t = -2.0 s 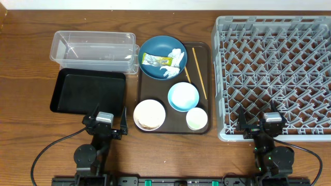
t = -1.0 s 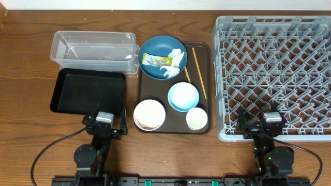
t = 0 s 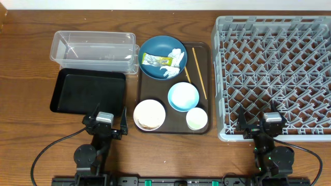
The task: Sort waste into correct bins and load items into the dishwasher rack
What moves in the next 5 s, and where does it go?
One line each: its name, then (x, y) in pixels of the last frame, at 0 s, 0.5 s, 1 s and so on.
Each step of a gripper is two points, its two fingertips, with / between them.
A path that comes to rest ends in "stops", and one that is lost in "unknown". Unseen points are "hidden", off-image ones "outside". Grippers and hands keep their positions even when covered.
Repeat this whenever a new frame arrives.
yellow-green snack wrapper: (157, 60) (157, 60) (157, 60) (157, 60) (157, 60) (157, 60) (156, 61) (155, 64) (154, 67) hidden hidden
crumpled white napkin: (173, 63) (173, 63) (173, 63) (173, 63) (173, 63) (173, 63) (172, 64) (168, 66) (158, 63) (140, 55) (121, 48)
robot's left gripper: (99, 104)/(124, 108) (103, 101)/(128, 107) (99, 58)/(126, 66) (135, 38)/(160, 47) (156, 48)/(178, 54) (155, 56)/(176, 60) (154, 57)/(175, 61) (164, 63)/(166, 63) (165, 44)/(166, 44) (130, 32)/(130, 32) (112, 41)/(113, 41)
robot's right gripper: (241, 106)/(270, 104) (246, 101)/(279, 97) (255, 83)/(293, 76) (244, 68)/(277, 60) (234, 81)/(262, 72) (233, 83)/(261, 75) stops

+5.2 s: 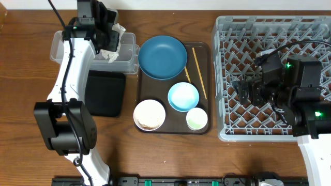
crumpled white napkin: (113, 44) (116, 49) (119, 52) (119, 52) (119, 52) (119, 52) (119, 52) (119, 52) (119, 52) hidden hidden
white cup: (197, 119) (197, 119) (197, 119) (197, 119) (197, 119) (196, 119) (192, 111) (181, 79) (178, 72) (180, 73) (183, 75)
robot's left gripper: (109, 40)/(111, 40) (102, 37)/(116, 41) (109, 42)/(124, 44) (152, 79)/(167, 79) (176, 111)/(191, 114) (179, 116)/(187, 117) (187, 113)/(188, 113) (171, 81)/(172, 81) (172, 76)/(172, 76) (176, 79)/(176, 78) (177, 79)/(177, 79)
robot's right gripper: (233, 83)/(261, 75) (233, 83)/(261, 75) (233, 83)/(261, 75) (233, 83)/(261, 75) (233, 83)/(261, 75) (232, 85)/(259, 78) (222, 83)/(244, 77) (207, 72)/(217, 62) (196, 82)/(199, 65) (186, 85)/(188, 67) (182, 86)/(184, 69)

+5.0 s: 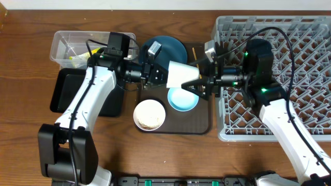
white cup: (183, 75) (182, 74) (192, 67) (204, 68) (219, 82) (233, 96) (240, 104) (237, 105) (234, 106) stops
robot's left gripper: (177, 79)/(177, 79) (177, 79)/(177, 79) (176, 80)/(177, 78) (175, 74)/(177, 73) (157, 73)/(163, 72) (141, 77)/(149, 76) (139, 79)/(147, 78) (139, 79)/(147, 78) (138, 79)/(148, 78) (135, 74)/(146, 74) (141, 81)/(152, 81)
robot's right gripper: (182, 86)/(184, 69) (180, 85)/(180, 70) (180, 82)/(180, 70) (218, 60)/(223, 59) (241, 76)/(256, 80) (234, 98)/(251, 100) (232, 99)/(249, 101) (227, 100)/(252, 103) (227, 84)/(251, 86) (205, 73)/(225, 72) (197, 77)/(216, 76)

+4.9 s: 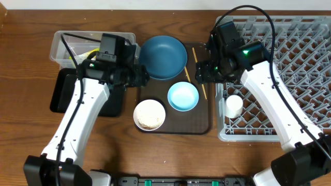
white bowl: (149, 115) (149, 115) (149, 115) (149, 115) (149, 115) (149, 116) (144, 112) (135, 103) (109, 93) (97, 83) (95, 81)
leftover rice: (149, 116) (149, 116) (149, 116) (149, 116) hidden hidden hidden (132, 103) (108, 97) (96, 93) (96, 99)
robot's left gripper: (137, 78)/(148, 78) (143, 90)/(154, 91) (151, 97)/(161, 97) (158, 117)/(168, 118) (160, 123)/(168, 125) (163, 123)/(164, 123) (161, 118)/(162, 118) (150, 101)/(151, 101) (111, 86)/(111, 86) (99, 76)/(99, 76) (86, 75)/(85, 75)

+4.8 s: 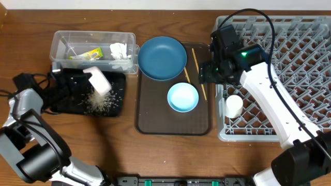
white bowl: (97, 81) (92, 81) (92, 81) (92, 79) (101, 79) (116, 87) (135, 100) (153, 114) (157, 117) stops
robot's left gripper: (91, 75)/(90, 75) (84, 75)/(83, 75) (83, 75)/(83, 74) (85, 72)/(84, 72) (94, 69)/(94, 69) (144, 95)/(144, 95) (166, 115)/(166, 115) (165, 116)/(173, 118) (151, 97)/(164, 97) (129, 87)/(146, 85) (127, 88)/(148, 85)
robot's right gripper: (200, 77)/(220, 78) (200, 77)/(220, 78) (200, 77)/(220, 78) (200, 77)/(220, 78) (201, 79)/(221, 79) (201, 79)/(221, 79) (201, 79)/(221, 79) (201, 79)/(221, 79) (194, 76)/(213, 75) (190, 88)/(203, 87) (196, 92)/(196, 92)

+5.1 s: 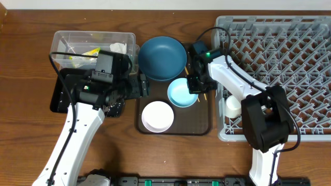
light blue bowl: (183, 92) (199, 65) (237, 34) (249, 20) (248, 29) (234, 39) (233, 42) hidden (230, 44) stops
robot's right gripper: (197, 92)/(197, 92) (223, 62)/(223, 62) (272, 27)/(272, 27) (256, 23)/(256, 23) (255, 29)/(255, 29) (235, 41)/(244, 38) (228, 41)/(245, 35) (189, 62)/(208, 57) (166, 97)/(179, 95) (167, 103)/(179, 101) (163, 109)/(173, 105)

